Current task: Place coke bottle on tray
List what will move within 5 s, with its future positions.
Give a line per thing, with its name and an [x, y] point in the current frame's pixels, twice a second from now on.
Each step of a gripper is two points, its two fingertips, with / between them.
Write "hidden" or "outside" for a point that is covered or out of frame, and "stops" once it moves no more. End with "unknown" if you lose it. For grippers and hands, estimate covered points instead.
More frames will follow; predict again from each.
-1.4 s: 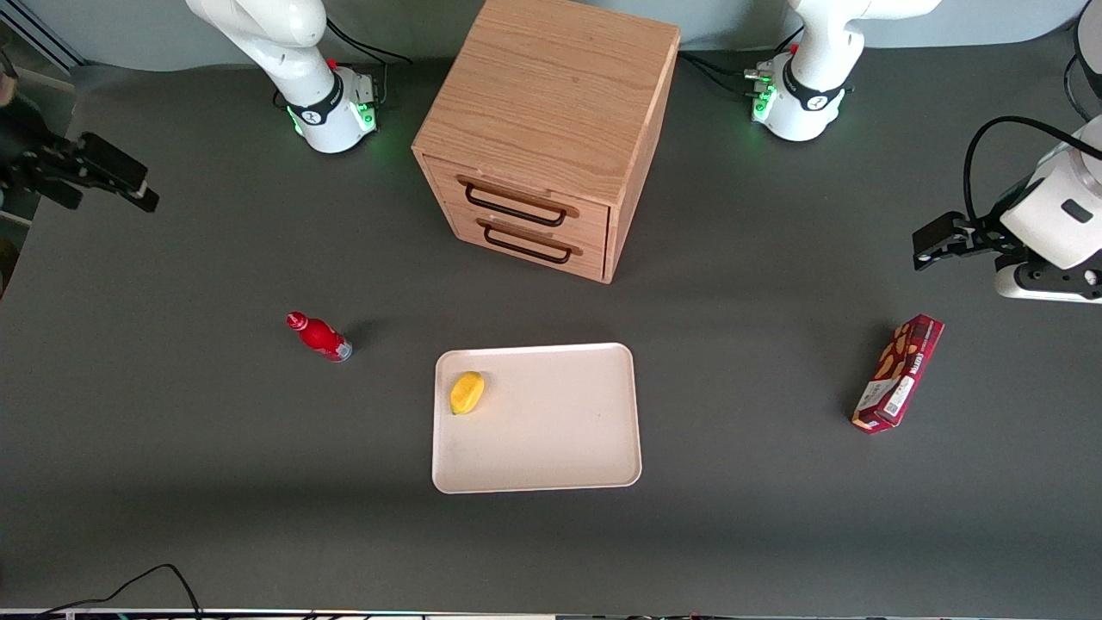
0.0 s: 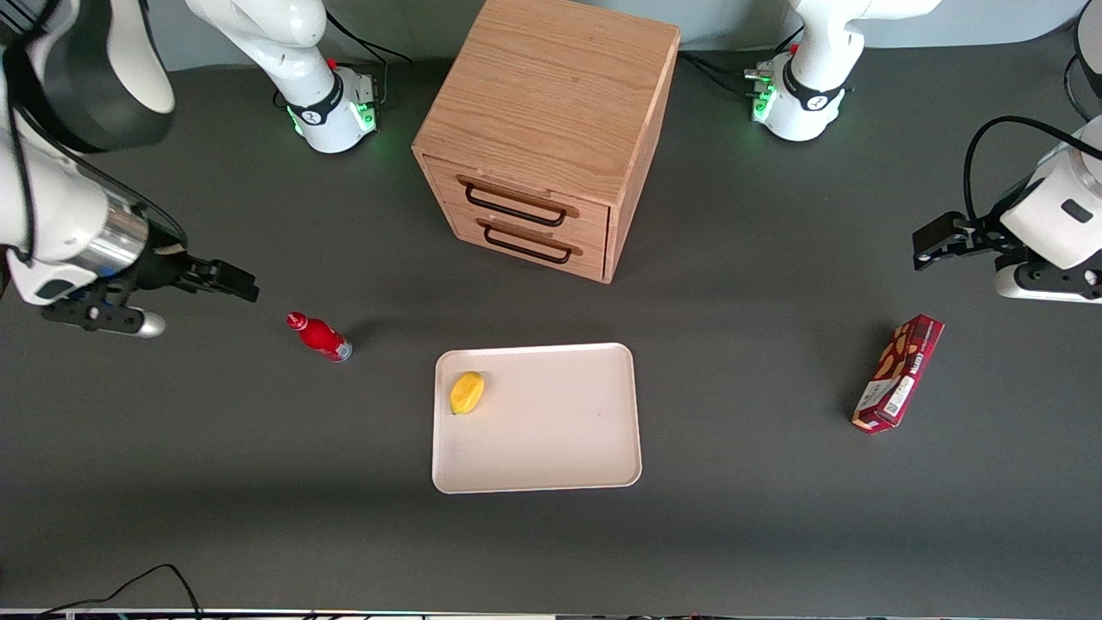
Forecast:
red coke bottle: [320, 336] [320, 336] [320, 336] [322, 341] [326, 356] [330, 370] [380, 401] [440, 435] [445, 449] [449, 458] [449, 460]
left gripper: [255, 300]/[255, 282] [276, 311]/[279, 294] [297, 322]/[303, 306] [310, 332]/[319, 316] [310, 342]/[320, 323] [310, 351]/[322, 331] [365, 387]/[376, 367] [431, 429]/[439, 410] [435, 444]/[443, 423] [407, 427]/[415, 405] [252, 272]/[256, 244]

